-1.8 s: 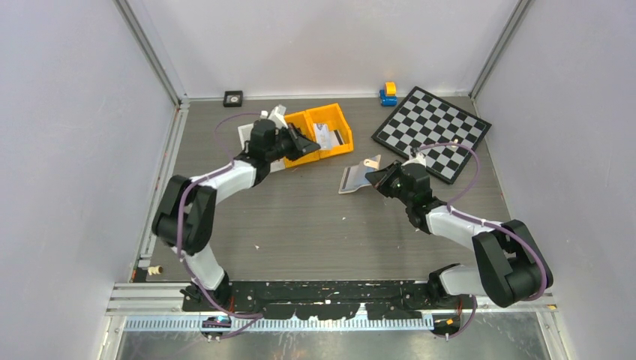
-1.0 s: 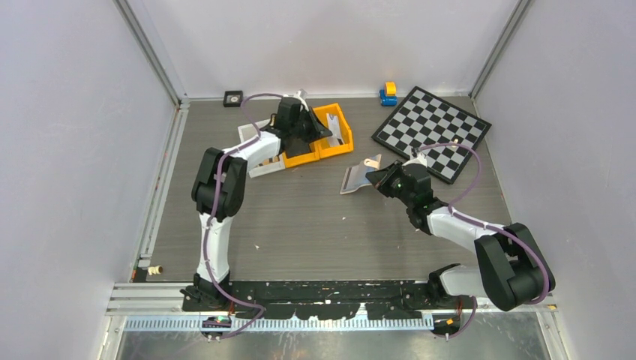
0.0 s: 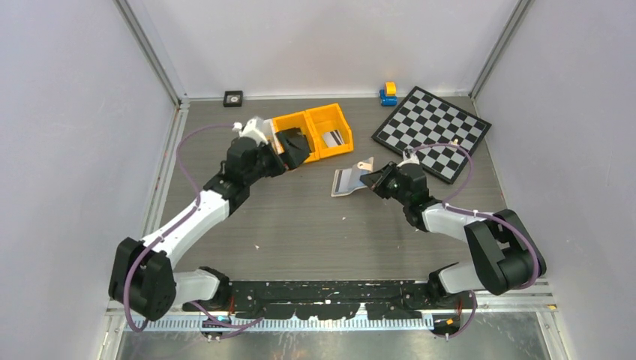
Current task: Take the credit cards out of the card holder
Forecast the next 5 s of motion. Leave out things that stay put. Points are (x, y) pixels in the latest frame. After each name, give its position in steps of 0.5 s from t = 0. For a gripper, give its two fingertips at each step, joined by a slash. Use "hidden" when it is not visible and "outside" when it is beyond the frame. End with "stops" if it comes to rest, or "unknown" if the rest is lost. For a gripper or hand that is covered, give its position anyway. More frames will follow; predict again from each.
beige card holder with blue sleeves: (352, 178) (348, 176) (346, 175) (345, 175) (344, 174) (343, 174) (342, 174) (341, 173) (340, 173) (339, 176) (339, 180)
robot's left gripper: (286, 162)/(307, 153) (307, 186)/(320, 179) (311, 179)/(320, 173) (314, 178)/(320, 171) (320, 179)/(324, 172) (319, 174)/(320, 171) (318, 172)/(319, 172) (319, 176)/(321, 174) (319, 178)/(319, 178) (317, 180)/(318, 180) (315, 183)/(316, 183)
robot's right gripper: (362, 178)/(362, 178) (356, 175)/(356, 175) (349, 172)/(350, 172) (353, 169)/(353, 169) (351, 169)/(351, 169) (351, 169)/(351, 169) (353, 173)/(353, 173) (352, 175)/(353, 175) (352, 176)/(352, 176) (367, 177)/(370, 180) (364, 169)/(369, 172)

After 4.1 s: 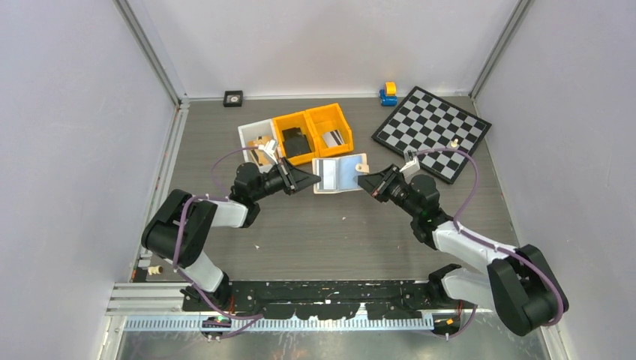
beige card holder with blue sleeves: (340, 173) (339, 177) (338, 181) (337, 186) (337, 190) (336, 194) (335, 195) (334, 196) (336, 191) (339, 186) (341, 184)
robot's left gripper: (319, 178)/(319, 178) (315, 179)/(316, 178) (316, 187)/(317, 187) (318, 190)/(319, 190) (318, 194)/(319, 194) (318, 194)/(319, 193) (317, 196)/(318, 195) (316, 196)/(317, 195) (319, 191)/(320, 190) (321, 187)/(322, 186) (322, 184)/(323, 184)
robot's right gripper: (356, 178)/(357, 178) (372, 173)/(377, 177) (356, 175)/(359, 177) (339, 180)/(339, 180) (344, 190)/(344, 190) (339, 188)/(339, 188) (335, 198)/(335, 198) (340, 197)/(340, 197) (337, 191)/(340, 193) (330, 185)/(337, 188) (326, 182)/(331, 184)

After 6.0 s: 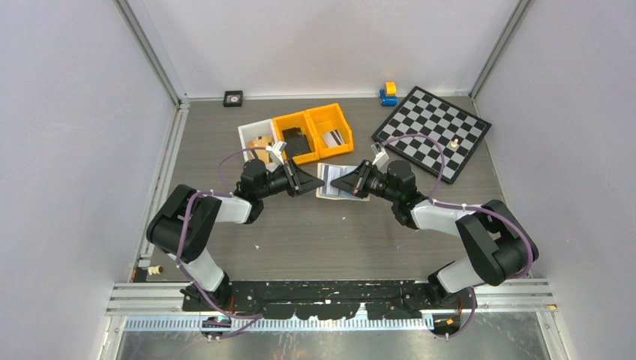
beige card holder with blue sleeves: (343, 182) (342, 183) (339, 183) (338, 182) (338, 180) (339, 180) (339, 186) (340, 192) (338, 195) stops
robot's right gripper: (331, 183)/(331, 183) (333, 182)/(333, 182) (336, 180)/(340, 182) (332, 180)/(335, 183) (334, 178)/(335, 179) (332, 179)/(334, 180) (333, 185)/(333, 185) (336, 193)/(336, 193) (336, 199)/(337, 199) stops

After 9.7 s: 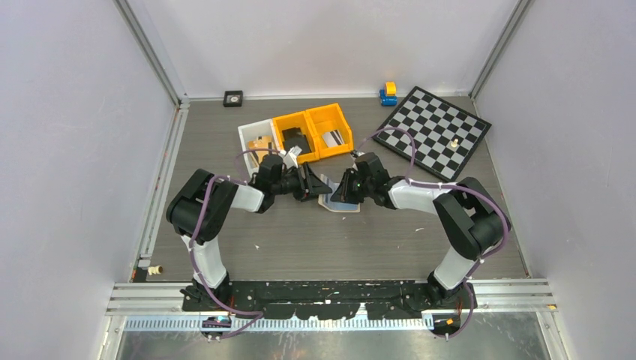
beige card holder with blue sleeves: (339, 196) (341, 197) (342, 198) (340, 195) (339, 195) (339, 191) (335, 183) (329, 173) (328, 169) (333, 170) (338, 171)
robot's left gripper: (326, 194)/(332, 190) (328, 193)/(330, 191) (326, 196)/(327, 196) (326, 193)/(326, 193) (324, 193)/(325, 193) (324, 193)/(324, 193) (324, 180)/(324, 180) (313, 176)/(313, 176) (311, 173)/(311, 172) (318, 177)/(318, 177) (320, 176)/(321, 176)
robot's right gripper: (332, 199)/(333, 199) (336, 197)/(336, 197) (340, 196)/(341, 196) (342, 194)/(343, 194) (348, 189)/(351, 190) (344, 185)/(360, 191) (342, 178)/(354, 184) (338, 177)/(349, 183) (331, 182)/(341, 190) (332, 178)/(339, 182) (336, 178)/(339, 180)

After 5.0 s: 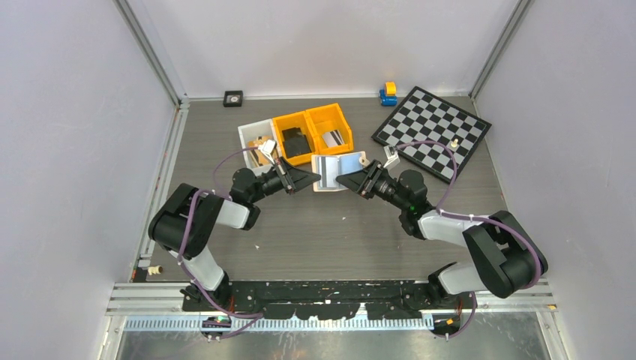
robot's right gripper: (336, 178)/(339, 180) (337, 178)/(337, 178) (335, 179)/(335, 179) (334, 179)/(337, 181) (334, 180)/(337, 181) (335, 178)/(336, 178) (339, 178)/(343, 180) (363, 173)/(373, 179) (357, 170)/(364, 172) (344, 176)/(348, 177) (338, 179)/(341, 181)

